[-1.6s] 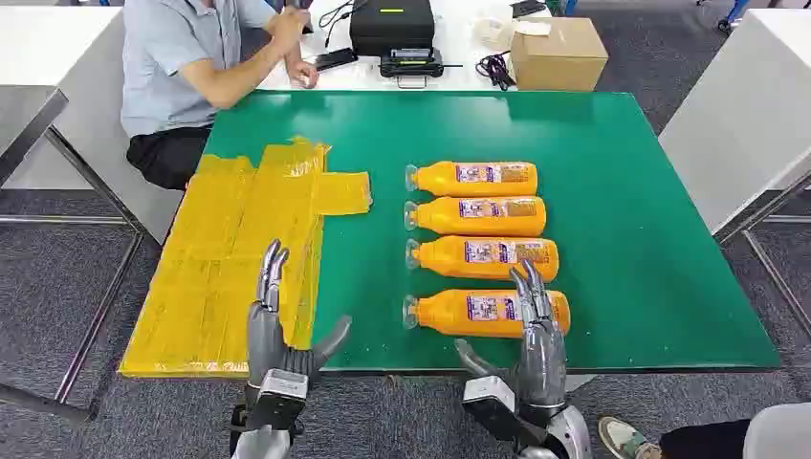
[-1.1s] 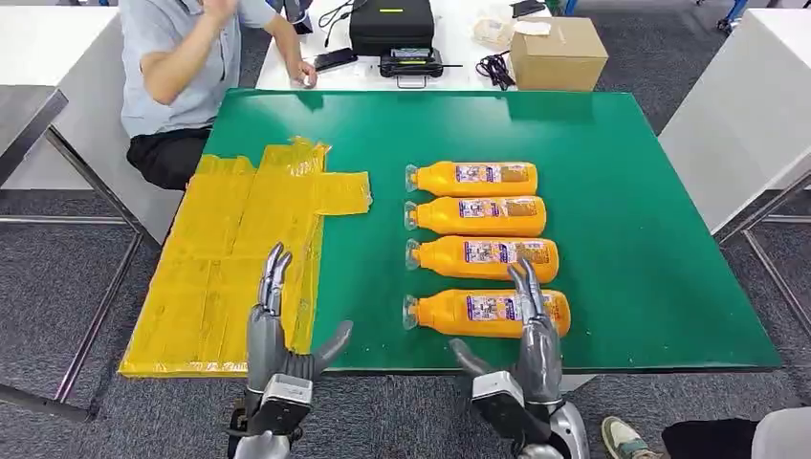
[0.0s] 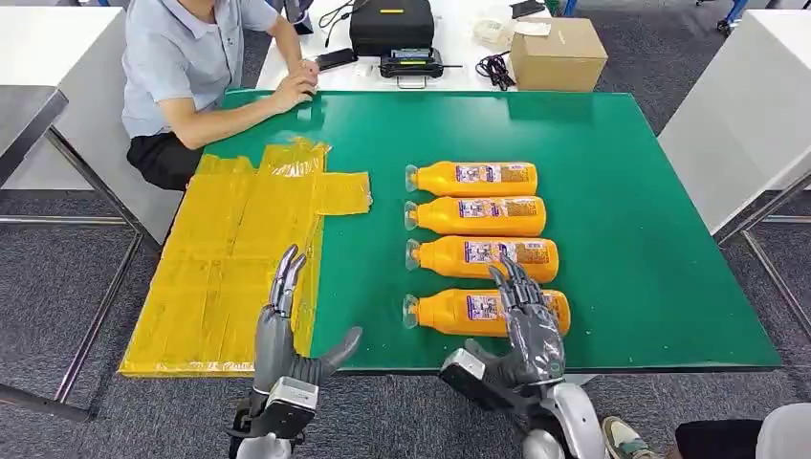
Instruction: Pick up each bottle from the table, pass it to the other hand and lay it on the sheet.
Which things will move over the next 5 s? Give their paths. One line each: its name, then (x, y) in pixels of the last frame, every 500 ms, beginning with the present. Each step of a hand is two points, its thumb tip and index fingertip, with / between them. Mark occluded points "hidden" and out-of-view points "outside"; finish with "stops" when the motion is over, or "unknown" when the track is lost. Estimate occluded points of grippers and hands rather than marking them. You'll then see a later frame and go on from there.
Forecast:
orange detergent bottle: (489, 313) (491, 314) (494, 315) (495, 316) (495, 316) (495, 316) (495, 316) (495, 316) (498, 303) (492, 300) (464, 303)
left robot hand: (359, 328)/(295, 246) (363, 332)/(302, 248) (365, 334)/(307, 250) (364, 337)/(308, 251) (363, 336)/(307, 251) (362, 335)/(305, 250) (362, 335)/(305, 249) (361, 336)/(304, 249) (362, 335)/(305, 249) (356, 330)/(293, 247) (336, 319)/(266, 246)
right robot hand: (469, 342)/(493, 268) (486, 346)/(509, 279) (499, 348)/(519, 287) (504, 351)/(521, 288) (507, 350)/(522, 285) (511, 347)/(526, 282) (515, 346)/(532, 282) (521, 345)/(542, 282) (526, 337)/(541, 285) (526, 340)/(537, 287) (505, 344)/(512, 292)
human hand (seated person) on the left: (308, 75)/(317, 84) (307, 72)/(318, 79) (306, 72)/(317, 75) (306, 75)/(314, 73) (304, 75)/(313, 72) (310, 65)/(322, 62) (323, 54)/(339, 48) (324, 57)/(342, 51) (312, 48)/(319, 53) (324, 64)/(336, 63) (317, 60)/(329, 58)
human hand (seated person) on the right: (302, 71)/(314, 79) (302, 69)/(315, 75) (301, 68)/(314, 73) (299, 67)/(311, 71) (298, 67)/(309, 72) (298, 73)/(309, 78) (300, 82)/(312, 87) (300, 82)/(312, 87) (304, 81)/(314, 87) (269, 62)/(277, 78) (270, 59)/(278, 74)

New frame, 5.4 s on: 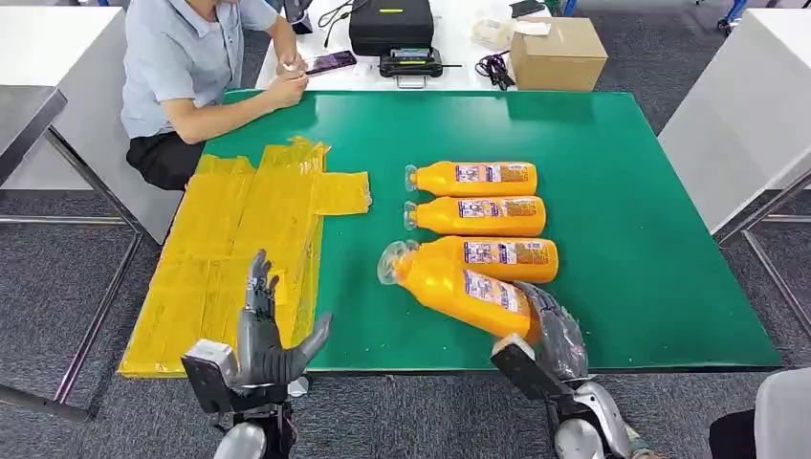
orange detergent bottle: (464, 294) (429, 295) (395, 296) (381, 298) (362, 302) (355, 298) (341, 290) (263, 282) (253, 282) (260, 284) (267, 268)
left robot hand: (328, 314)/(262, 251) (347, 318)/(287, 258) (366, 321)/(312, 265) (375, 320)/(332, 255) (375, 311)/(337, 246) (371, 306)/(340, 259) (366, 313)/(342, 256) (302, 306)/(296, 253) (293, 305)/(293, 249) (299, 306)/(302, 246) (302, 290)/(300, 241)
right robot hand: (509, 339)/(514, 283) (481, 337)/(479, 281) (452, 335)/(444, 279) (434, 336)/(427, 281) (418, 337)/(409, 284) (411, 346)/(405, 276) (417, 369)/(433, 294) (425, 368)/(444, 291) (426, 366)/(445, 290) stops
human hand (seated person) on the left: (294, 74)/(305, 72) (308, 65)/(322, 66) (323, 57)/(338, 60) (325, 55)/(340, 57) (324, 55)/(340, 57) (324, 53)/(341, 58) (324, 53)/(341, 58) (324, 53)/(341, 58) (326, 58)/(342, 63) (328, 65)/(343, 70) (329, 68)/(346, 74)
human hand (seated person) on the right: (281, 65)/(293, 70) (275, 59)/(283, 70) (269, 53)/(274, 71) (269, 53)/(275, 73) (270, 53)/(276, 74) (270, 53)/(276, 74) (270, 53)/(276, 74) (270, 54)/(276, 75) (272, 59)/(278, 78) (275, 65)/(280, 81) (278, 68)/(284, 86)
human hand with red bracelet: outside outside outside outside outside outside outside (748, 175)/(729, 179) (725, 182)/(706, 186) (697, 190)/(678, 195) (692, 184)/(673, 190)

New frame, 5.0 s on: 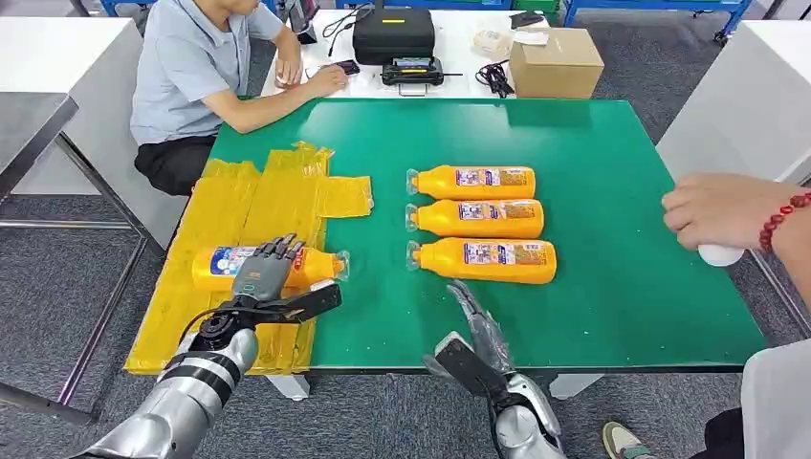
orange detergent bottle: (484, 259) (484, 259) (484, 259) (484, 259) (484, 259) (484, 259) (485, 259) (486, 260) (487, 261) (499, 281) (506, 293)
left robot hand: (302, 290)/(300, 241) (302, 292)/(303, 241) (341, 305)/(348, 245) (375, 322)/(358, 246) (394, 335)/(359, 249) (401, 341)/(365, 251) (404, 346)/(370, 252) (406, 351)/(376, 255) (408, 357)/(382, 258) stops
right robot hand: (427, 360)/(447, 284) (427, 360)/(450, 285) (426, 360)/(457, 289) (439, 356)/(481, 279) (469, 342)/(508, 266) (494, 325)/(522, 258) (500, 318)/(528, 251) (508, 314)/(535, 247) (515, 310)/(543, 243) (522, 314)/(551, 246) (530, 327)/(560, 261)
human hand (seated person) on the left: (329, 68)/(346, 74) (331, 68)/(346, 74) (329, 61)/(343, 65) (328, 58)/(342, 61) (323, 37)/(336, 39) (298, 5)/(309, 6) (294, 38)/(304, 43) (344, 124)/(352, 135) (394, 209)/(400, 227) (428, 250)/(431, 275) (332, 246)/(330, 273)
human hand (seated person) on the right: (278, 68)/(284, 86) (278, 68)/(284, 86) (268, 61)/(274, 79) (261, 57)/(268, 75) (261, 67)/(268, 81) (266, 79)/(273, 88) (269, 79)/(277, 89) (272, 81)/(281, 89) (276, 82)/(285, 89) stops

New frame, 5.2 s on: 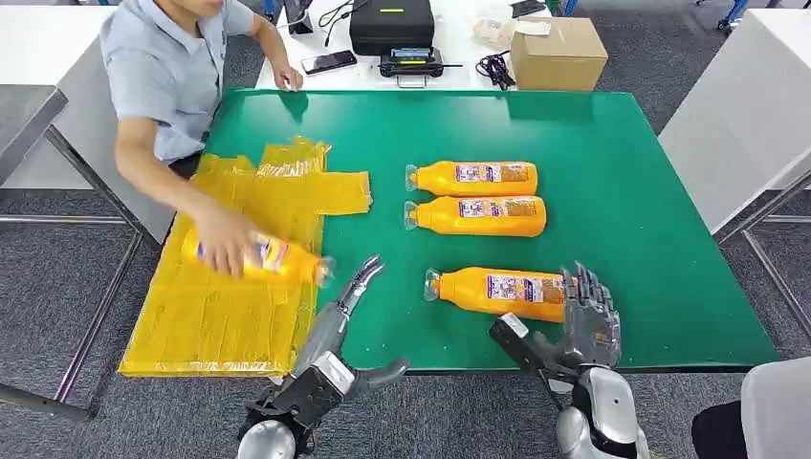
orange detergent bottle: (253, 257) (271, 142) stops
orange detergent bottle: (507, 293) (507, 293) (506, 292) (506, 289) (502, 280) (489, 271) (476, 255) (437, 249) (388, 264) (381, 270) (375, 270)
left robot hand: (408, 363)/(381, 261) (409, 364)/(384, 262) (410, 364)/(385, 262) (411, 365)/(386, 262) (403, 356)/(371, 253) (384, 332)/(335, 238) (373, 322)/(323, 243) (383, 317)/(337, 252) (394, 305)/(340, 246) (395, 298)/(341, 246) (395, 287)/(340, 245)
right robot hand: (533, 333)/(564, 269) (528, 325)/(558, 260) (528, 322)/(554, 265) (528, 320)/(551, 268) (530, 319)/(546, 269) (517, 319)/(533, 269) (497, 309)/(519, 257) (461, 303)/(480, 248) (419, 315)/(429, 255) (408, 322)/(415, 262) (395, 325)/(405, 265)
human hand (seated person) on the left: (262, 241)/(258, 266) (262, 91)/(272, 104) (249, 68)/(258, 77) (238, 49)/(247, 56) outside outside outside (311, 84)/(325, 90) stops

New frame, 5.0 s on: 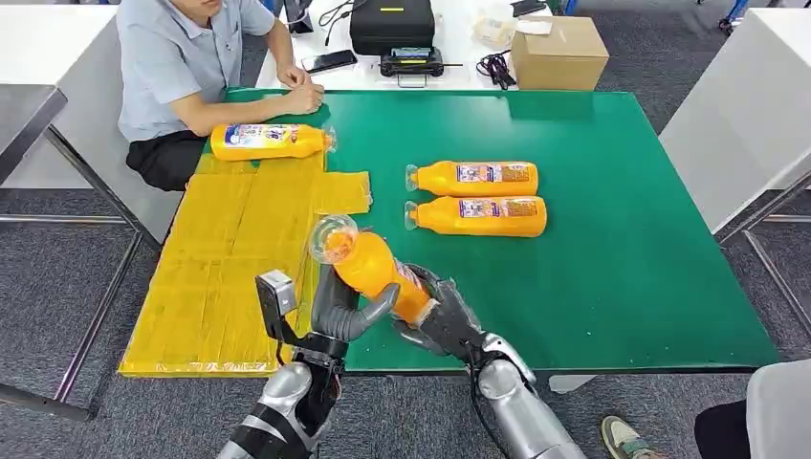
orange detergent bottle: (375, 270) (379, 273) (343, 277) (308, 281) (272, 285) (278, 271) stops
orange detergent bottle: (478, 216) (478, 216) (478, 216) (478, 216) (478, 216) (478, 216) (478, 216) (478, 216) (478, 216) (478, 216) (480, 255)
left robot hand: (395, 287)/(340, 245) (405, 294)/(352, 249) (374, 299)/(338, 252) (343, 304)/(324, 255) (312, 309)/(309, 259) (314, 296)/(315, 248) (316, 287)/(318, 242) (323, 290)/(324, 246) (344, 295)/(340, 238) (374, 297)/(359, 219) (380, 327)/(340, 238)
right robot hand: (395, 325)/(405, 265) (390, 344)/(408, 265) (398, 342)/(416, 265) (406, 340)/(424, 265) (414, 339)/(432, 265) (412, 339)/(430, 265) (411, 336)/(428, 263) (414, 339)/(431, 267) (418, 337)/(443, 269) (422, 328)/(459, 266) (476, 328)/(502, 257)
human hand (seated person) on the left: (310, 84)/(323, 89) (310, 84)/(323, 89) (311, 84)/(324, 89) (311, 84)/(324, 89) (312, 84)/(324, 89) (313, 86)/(325, 92) (313, 90)/(326, 96) (312, 89)/(325, 95) (338, 116)/(351, 126) (383, 162)/(397, 179) (426, 233)/(427, 260)
human hand with red bracelet: outside outside outside outside (705, 209)/(686, 216) (690, 229)/(671, 236) (698, 219)/(679, 227) outside outside outside outside

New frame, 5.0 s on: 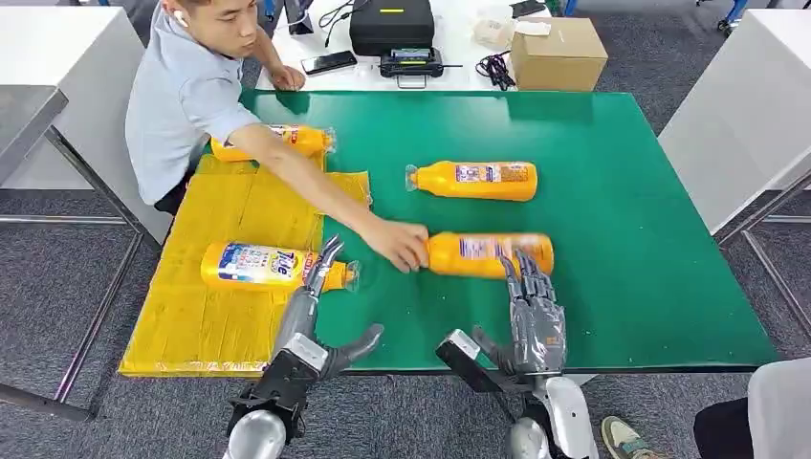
orange detergent bottle: (278, 269) (278, 269) (274, 241) (270, 207) (266, 172) stops
orange detergent bottle: (480, 255) (487, 286) (488, 291) (487, 291) (487, 290) (483, 284) (480, 278) (477, 276) (466, 269) (430, 246) (430, 232)
left robot hand: (380, 327)/(340, 238) (377, 330)/(336, 241) (384, 336)/(349, 246) (393, 343)/(364, 252) (402, 350)/(380, 259) (409, 352)/(392, 261) (416, 353)/(401, 261) (416, 347)/(396, 254) (411, 336)/(382, 246) (385, 307)/(339, 236) (383, 304)/(335, 240)
right robot hand: (476, 328)/(502, 257) (503, 334)/(522, 265) (511, 330)/(529, 262) (514, 323)/(532, 256) (517, 317)/(536, 251) (509, 311)/(524, 248) (503, 305)/(514, 246) (504, 305)/(514, 251) (499, 302)/(506, 251) (477, 289)/(479, 230) (482, 287)/(483, 217)
human hand (seated person) on the left: (426, 233)/(427, 260) (429, 253)/(440, 274) (396, 201)/(409, 216) (355, 129)/(368, 139) (313, 58)/(327, 63) (319, 58)/(333, 63) stops
human hand (seated person) on the right: (279, 85)/(293, 90) (276, 88)/(290, 93) (258, 81)/(271, 88) (236, 72)/(248, 80) (214, 62)/(226, 72) (223, 66)/(234, 76) (230, 69)/(241, 79) (231, 71)/(242, 81) (233, 72)/(243, 82) (236, 70)/(248, 81) (238, 71)/(250, 82)

